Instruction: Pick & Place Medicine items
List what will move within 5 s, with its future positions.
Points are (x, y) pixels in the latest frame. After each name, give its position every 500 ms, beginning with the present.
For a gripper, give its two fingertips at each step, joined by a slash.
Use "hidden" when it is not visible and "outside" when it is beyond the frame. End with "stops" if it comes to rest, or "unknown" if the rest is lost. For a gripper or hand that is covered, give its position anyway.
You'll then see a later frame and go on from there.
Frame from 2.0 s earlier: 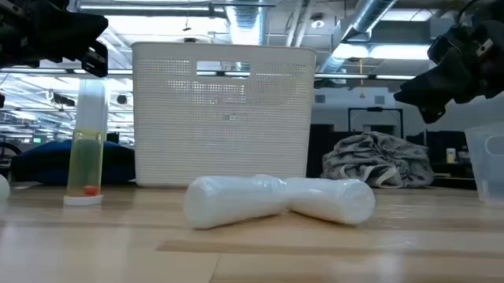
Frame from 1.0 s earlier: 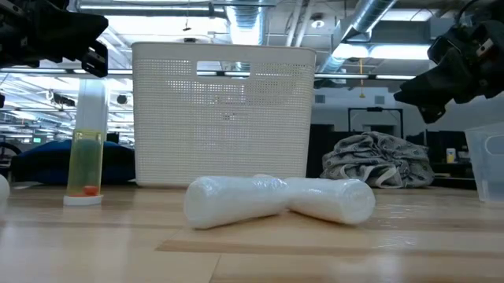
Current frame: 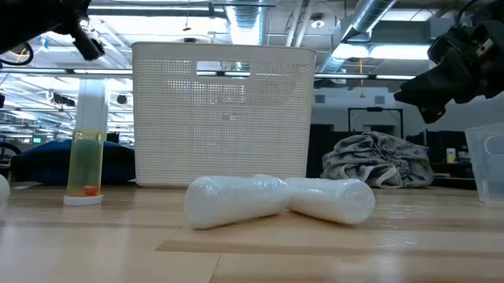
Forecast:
gray patterned cloth: (378, 160) (378, 160) (378, 160) (378, 160) (378, 160) (378, 162) (374, 129) (361, 40) (343, 6) hidden hidden
robot's right gripper: (399, 90)/(394, 98) (399, 90)/(393, 98) (398, 5)/(392, 18) outside (361, 71)/(368, 76) (364, 125)/(369, 128) (379, 150)/(379, 150) (365, 0)/(365, 1) outside (257, 55)/(257, 55) (265, 28)/(271, 43)

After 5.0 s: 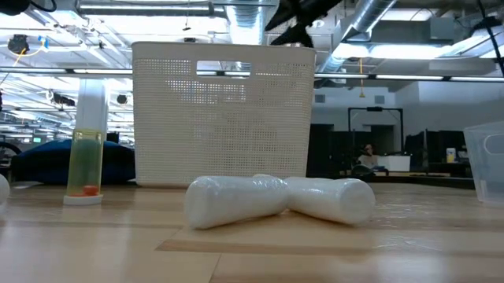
white wrapped gauze roll: (235, 200) (235, 200) (235, 200) (235, 200) (235, 200) (231, 200) (211, 199) (191, 197) (182, 196) (189, 198) (194, 199)
robot's right gripper: (265, 28)/(271, 43) outside outside outside outside/(373, 37) (312, 143)/(346, 161) (305, 175)/(337, 186) (327, 198)/(347, 201) (318, 63)/(333, 80) outside outside

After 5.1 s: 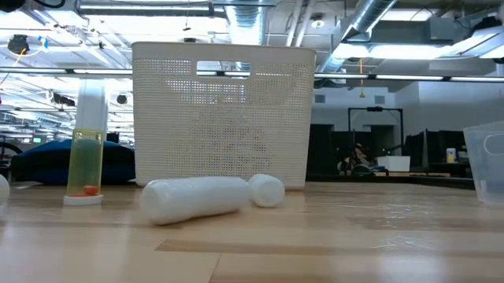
white wrapped gauze roll: (266, 190) (266, 190) (266, 190) (266, 190) (266, 190) (266, 190) (266, 190) (263, 190) (260, 190) (262, 190) (284, 146)
white wrapped gauze roll: (194, 199) (196, 200) (196, 200) (196, 200) (196, 200) (196, 200) (195, 200) (189, 200) (182, 201) stops
robot's right gripper: outside outside outside outside outside outside (245, 57)/(274, 77) (244, 132)/(294, 150) (240, 186)/(290, 199) (251, 192)/(278, 199) (279, 193)/(281, 193)

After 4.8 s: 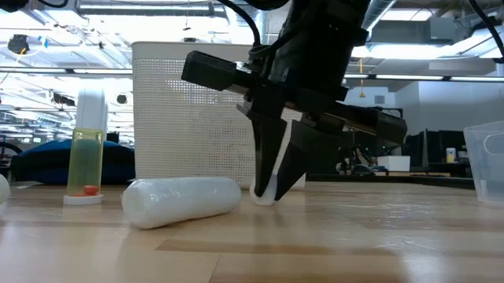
white wrapped gauze roll: (265, 189) (313, 81) hidden hidden hidden hidden hidden hidden hidden hidden hidden
robot's right gripper: (266, 195)/(277, 197) (336, 51)/(338, 52) outside outside outside outside outside outside outside outside outside/(246, 2)

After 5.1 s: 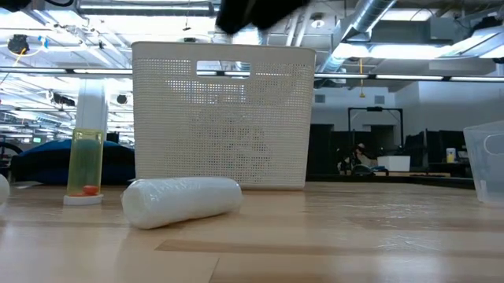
white wrapped gauze roll: (181, 201) (181, 201) (181, 201) (187, 201) (197, 199) (220, 142) (258, 43) hidden hidden hidden hidden
robot's right gripper: (255, 27)/(228, 34) (201, 111)/(186, 111) (221, 173)/(196, 167) (190, 173)/(170, 165) (221, 216)/(197, 206) (217, 190)/(203, 187) outside outside outside outside outside

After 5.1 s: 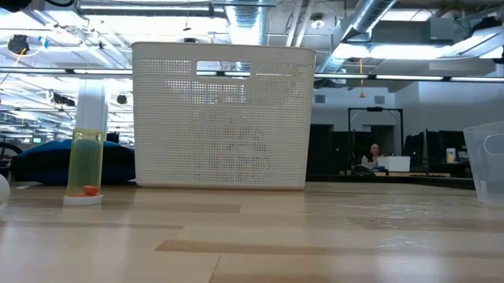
yellow pill bottle with white cap: (85, 167) (85, 167) (85, 167) (85, 167) (85, 167) (85, 167) (85, 167) (85, 167) (85, 144) (85, 110) hidden
robot's left gripper: outside outside outside outside (119, 80)/(78, 60) (120, 99)/(82, 81) (104, 140)/(64, 130) (110, 149)/(86, 142) (97, 144)/(85, 141) (43, 52)/(22, 34) outside

